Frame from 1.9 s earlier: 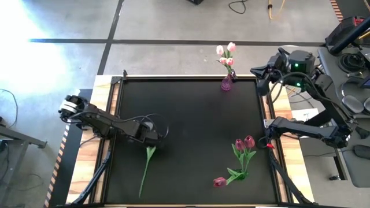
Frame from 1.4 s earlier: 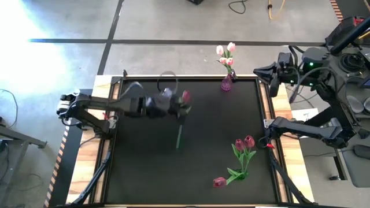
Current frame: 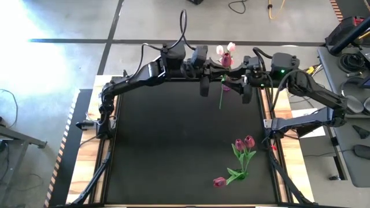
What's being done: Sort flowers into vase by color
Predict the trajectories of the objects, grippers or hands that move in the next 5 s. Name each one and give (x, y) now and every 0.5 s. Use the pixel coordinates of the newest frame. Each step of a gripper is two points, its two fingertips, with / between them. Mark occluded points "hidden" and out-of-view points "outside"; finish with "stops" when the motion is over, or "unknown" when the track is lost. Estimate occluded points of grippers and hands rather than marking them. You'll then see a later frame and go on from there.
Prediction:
dark red tulip with green stem: (224, 75) (239, 76) (253, 77) (267, 78) (271, 96) (272, 103) (260, 94) (223, 77) (197, 88) (219, 122) (258, 143)
robot's left gripper: (229, 70)/(229, 70) (227, 70)/(228, 72) (219, 82)/(220, 89) (218, 87)/(218, 89) (205, 84)/(206, 86) (199, 84)/(200, 85) (195, 83)/(196, 84) (176, 82)/(176, 83) (154, 84)/(154, 86) (145, 87)/(146, 89) (148, 89)/(149, 90)
robot's right gripper: (222, 82)/(223, 74) (225, 76)/(225, 75) (260, 65)/(261, 65) (260, 80)/(260, 80) (266, 99)/(265, 99) (261, 107)/(261, 107) (248, 100)/(248, 100) (225, 69)/(225, 69) (186, 84)/(186, 84) (206, 126)/(206, 125) (250, 144)/(250, 144)

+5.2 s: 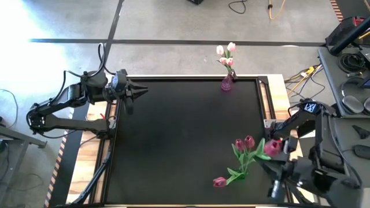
dark red tulip with green stem: (262, 153) (256, 155) (252, 156) (248, 158) (245, 159) (244, 159) (243, 160) stops
robot's right gripper: (252, 152)/(252, 152) (251, 159)/(251, 159) (249, 156)/(249, 156) (245, 157)/(245, 157) (244, 161)/(244, 161) (244, 165)/(245, 159) (242, 162)/(243, 157) (243, 161)/(244, 161) (243, 164)/(245, 160) (245, 168)/(247, 161) (243, 161)/(243, 160)

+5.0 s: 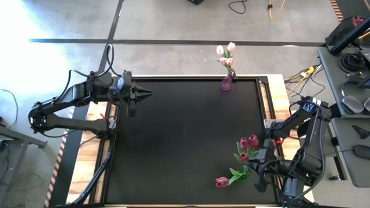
robot's left gripper: (152, 93)/(152, 94) (152, 93)/(153, 95) (152, 95)/(152, 96) (153, 95)/(153, 97) (156, 94)/(156, 96) (160, 96)/(160, 98) (159, 95)/(159, 97) (154, 99)/(154, 100) (147, 103)/(147, 104) (144, 103)/(145, 104) (147, 107)/(147, 108)
robot's right gripper: (243, 161)/(243, 160) (243, 160)/(243, 160) (242, 165)/(244, 159) (248, 168)/(248, 164) (235, 139)/(235, 139) (225, 104)/(225, 104) (218, 96)/(218, 96) (222, 104)/(222, 104) (228, 106)/(228, 106) (228, 110)/(228, 110) (229, 110)/(229, 110)

